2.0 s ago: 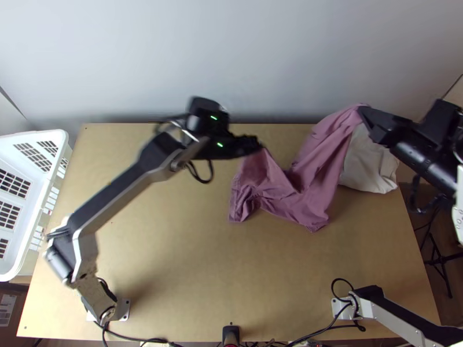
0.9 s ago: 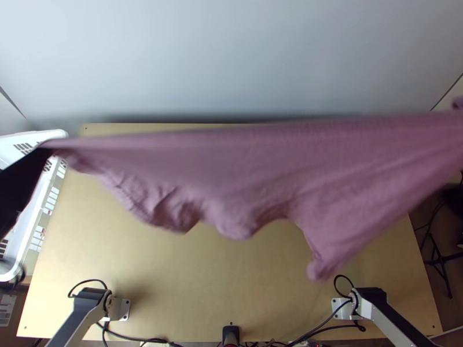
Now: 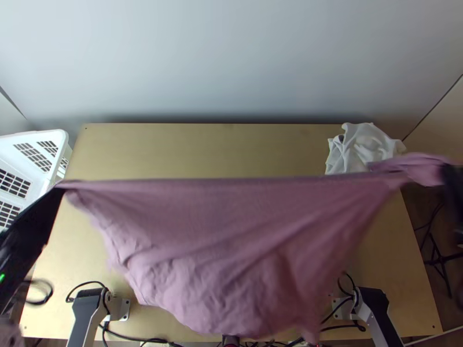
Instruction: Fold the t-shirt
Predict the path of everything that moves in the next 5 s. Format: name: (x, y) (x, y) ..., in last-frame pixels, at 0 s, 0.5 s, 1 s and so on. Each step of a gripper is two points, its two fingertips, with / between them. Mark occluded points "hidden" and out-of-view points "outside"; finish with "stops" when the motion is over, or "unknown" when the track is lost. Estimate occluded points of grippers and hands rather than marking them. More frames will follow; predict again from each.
mauve t-shirt: (233, 244) (239, 220) (237, 206) (235, 192) (235, 194) stops
robot's left gripper: (67, 183)/(67, 183) (120, 163)/(120, 163) (138, 149)/(138, 149) (148, 132)/(148, 132) (152, 138)/(152, 138) (153, 155)/(153, 155) (153, 165)/(153, 165) (156, 163)/(156, 163) (156, 162)/(156, 162) (160, 165)/(160, 165) (160, 168)/(160, 168)
robot's right gripper: (439, 157)/(439, 157) (336, 162)/(337, 163) (299, 136)/(300, 136) (295, 112)/(295, 112) (280, 109)/(296, 111) (275, 121)/(296, 122) (271, 125)/(291, 125) (266, 126)/(285, 126) (264, 132)/(282, 132) (274, 130)/(275, 130) (270, 122)/(277, 121)

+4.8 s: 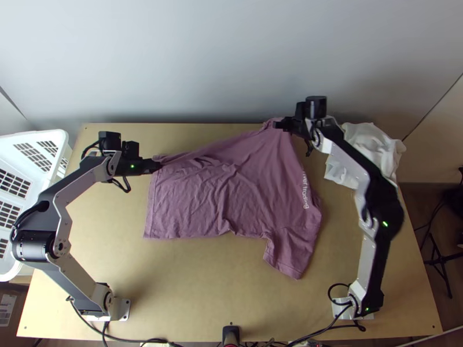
mauve t-shirt: (237, 194) (235, 199) (235, 199) (235, 199) (235, 199) (236, 197) (237, 189) (237, 197) (237, 206) (237, 210) (237, 212)
robot's left gripper: (160, 167)/(160, 167) (162, 168)/(162, 168) (162, 168)/(162, 168) (162, 171)/(162, 171) (161, 172)/(161, 172) (160, 170)/(160, 170) (152, 153)/(152, 153) (148, 143)/(148, 143) (149, 160)/(149, 160) (147, 181)/(147, 181) (145, 180)/(145, 180)
robot's right gripper: (280, 119)/(280, 119) (259, 141)/(280, 138) (270, 145)/(291, 143) (267, 141)/(286, 140) (271, 146)/(272, 146) (277, 120)/(278, 119) (291, 97)/(291, 97) (306, 87)/(306, 87) (303, 141)/(303, 141) (306, 191)/(306, 191) (311, 179)/(312, 179)

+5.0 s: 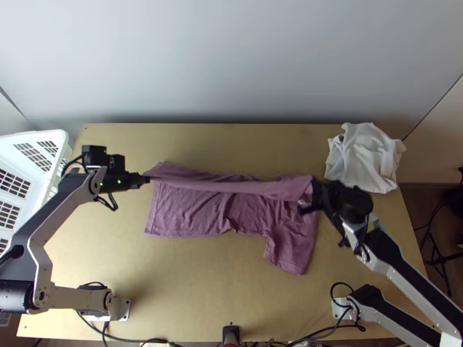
mauve t-shirt: (237, 212) (236, 199) (235, 186) (234, 185) (233, 195) (233, 198) stops
robot's left gripper: (145, 180)/(145, 180) (141, 153)/(141, 153) (140, 131)/(140, 131) (151, 145)/(151, 145) (148, 156)/(148, 156) (149, 175)/(149, 175) (149, 185)/(149, 185) (146, 196)/(162, 192) (140, 217)/(157, 214) (136, 236)/(154, 234) (138, 234)/(156, 232)
robot's right gripper: (311, 179)/(312, 179) (297, 126)/(297, 125) (290, 95)/(291, 95) (286, 113)/(286, 112) (290, 145)/(291, 145) (292, 166)/(293, 166) (292, 183)/(292, 182) (285, 189)/(306, 183) (297, 221)/(323, 213) (300, 237)/(322, 227) (291, 248)/(309, 235)

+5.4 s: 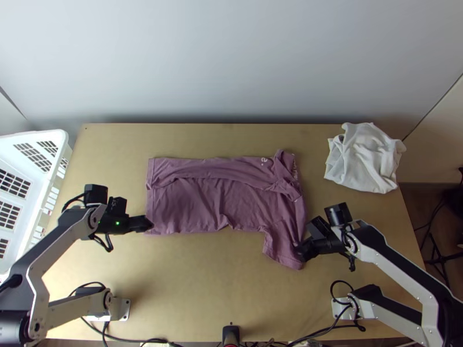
mauve t-shirt: (231, 200) (228, 197) (226, 195) (226, 195) (226, 195) (226, 192) (228, 186) (229, 180) (229, 176) stops
robot's left gripper: (140, 229)/(154, 228) (144, 212)/(144, 212) (151, 226)/(155, 225) (141, 230)/(154, 228) (148, 236)/(159, 236) (144, 215)/(144, 215) (146, 189)/(146, 189) (146, 175)/(146, 175) (140, 164)/(140, 164) (139, 168)/(139, 168) (135, 178)/(149, 166)
robot's right gripper: (295, 251)/(298, 248) (298, 223)/(299, 223) (297, 210)/(297, 210) (296, 210)/(296, 210) (296, 210)/(297, 210) (298, 202)/(298, 202) (299, 177)/(299, 177) (301, 157)/(301, 157) (302, 150)/(302, 150) (302, 157)/(302, 157) (294, 155)/(313, 154)

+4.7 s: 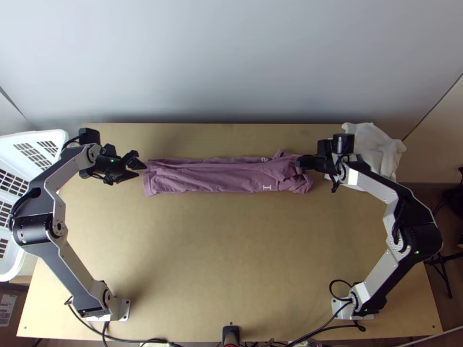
mauve t-shirt: (228, 175) (228, 175) (228, 175) (228, 175) (227, 174) (229, 174) (235, 173) (244, 173) (252, 173) (259, 173) (265, 173)
robot's left gripper: (137, 175)/(146, 167) (135, 179)/(148, 167) (141, 180)/(154, 167) (153, 178)/(162, 167) (156, 169)/(156, 169) (153, 164)/(153, 164) (176, 159)/(176, 159) (198, 159)/(198, 159) (225, 157)/(225, 157) (252, 155)/(252, 155) (277, 156)/(277, 156)
robot's right gripper: (297, 159)/(304, 159) (297, 153)/(318, 152) (290, 156)/(312, 153) (282, 164)/(304, 160) (281, 171)/(303, 167) (281, 180)/(302, 177) (286, 191)/(306, 188) (288, 193)/(309, 190) (294, 192)/(314, 191) (296, 195)/(316, 194) (296, 201)/(315, 200)

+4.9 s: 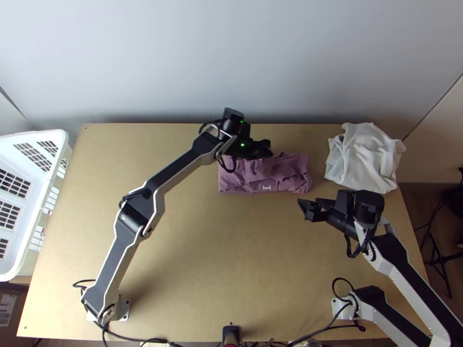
mauve t-shirt: (264, 173) (268, 173) (267, 173) (267, 173) (267, 173) (266, 173) (264, 172) (275, 160) (318, 139) (351, 129) (380, 123)
robot's left gripper: (272, 155)/(272, 155) (287, 160)/(297, 159) (287, 146)/(305, 139) (248, 144)/(267, 141) (220, 138)/(240, 137) (208, 134)/(229, 134) (195, 138)/(216, 138) (183, 142)/(204, 141) (176, 142)/(197, 142) (172, 142)/(194, 141) (173, 150)/(194, 147)
robot's right gripper: (296, 200)/(316, 199) (296, 206)/(315, 205) (292, 209)/(311, 208) (296, 196)/(314, 200) (292, 184)/(309, 190) (283, 173)/(298, 179) (282, 174)/(283, 174) (294, 148)/(295, 148) (325, 119)/(326, 119) (370, 80)/(372, 80) (415, 77)/(417, 78)

